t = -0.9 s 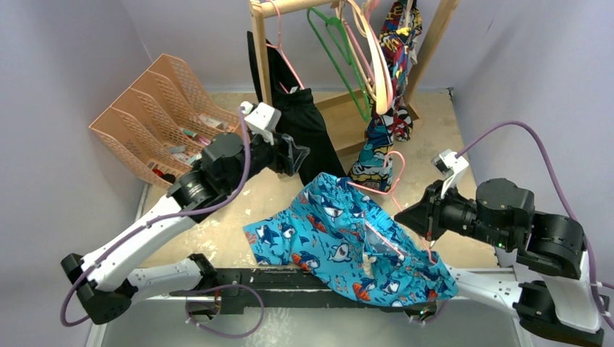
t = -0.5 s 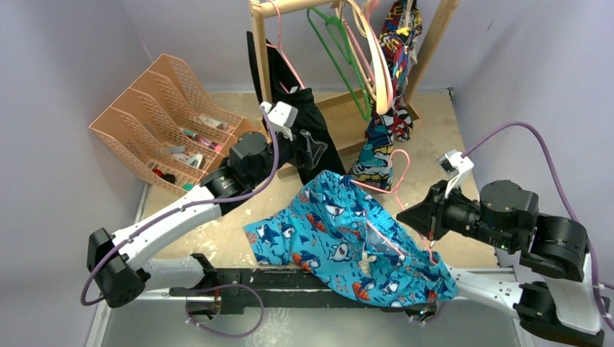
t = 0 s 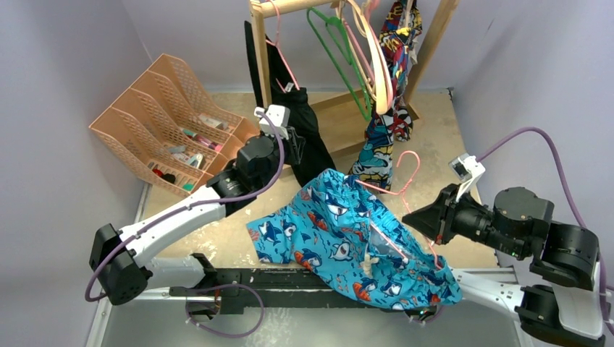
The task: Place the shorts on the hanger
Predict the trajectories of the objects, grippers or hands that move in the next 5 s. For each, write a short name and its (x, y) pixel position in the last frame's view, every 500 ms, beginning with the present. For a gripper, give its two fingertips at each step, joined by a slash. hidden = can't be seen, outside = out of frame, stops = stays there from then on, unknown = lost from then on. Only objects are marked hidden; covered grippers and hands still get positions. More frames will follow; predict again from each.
blue shark-print shorts: (352, 243) (358, 227) (364, 211) (370, 194) (372, 177) (370, 162) (365, 153) (358, 144) (351, 144) (343, 136) (336, 124)
pink wire hanger: (400, 209) (407, 191) (405, 168) (404, 145) (396, 122) (377, 102) (369, 81) (359, 64) (350, 67) (336, 57) (330, 42)
robot's left gripper: (298, 136)/(302, 137) (281, 137)/(282, 137) (280, 140)/(281, 140) (283, 142)/(285, 142) (283, 142)/(285, 142) (282, 143)/(291, 145) (285, 148)/(299, 152) (288, 149)/(302, 153) (278, 151)/(293, 155) (264, 161)/(281, 166) (255, 165)/(273, 171)
robot's right gripper: (404, 217)/(404, 217) (410, 198)/(410, 198) (396, 167)/(396, 167) (422, 157)/(422, 157) (397, 124)/(397, 124) (384, 104)/(384, 104) (374, 82)/(374, 82) (365, 65)/(365, 65) (354, 73)/(354, 73) (339, 56)/(339, 56) (332, 32)/(332, 32)

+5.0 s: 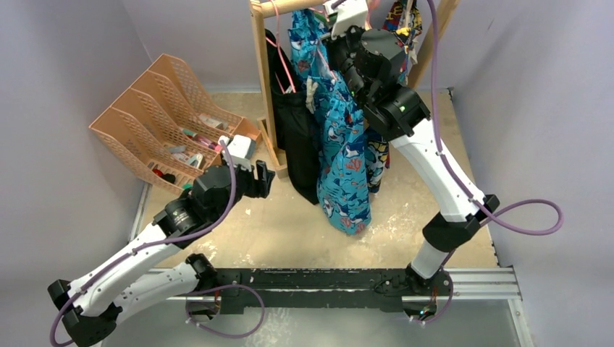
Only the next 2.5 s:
pink wire hanger: (330, 41) (316, 49) (311, 54) stops
robot's left gripper: (255, 165)/(272, 171) (251, 162)/(269, 168) (248, 161)/(266, 166) (231, 144)/(255, 146) (222, 141)/(244, 141) (225, 153)/(246, 152)
robot's right gripper: (332, 31)/(332, 31) (318, 46)/(318, 46) (314, 56)/(321, 53) (331, 84)/(365, 73) (372, 139)/(401, 126) (370, 166)/(395, 158)

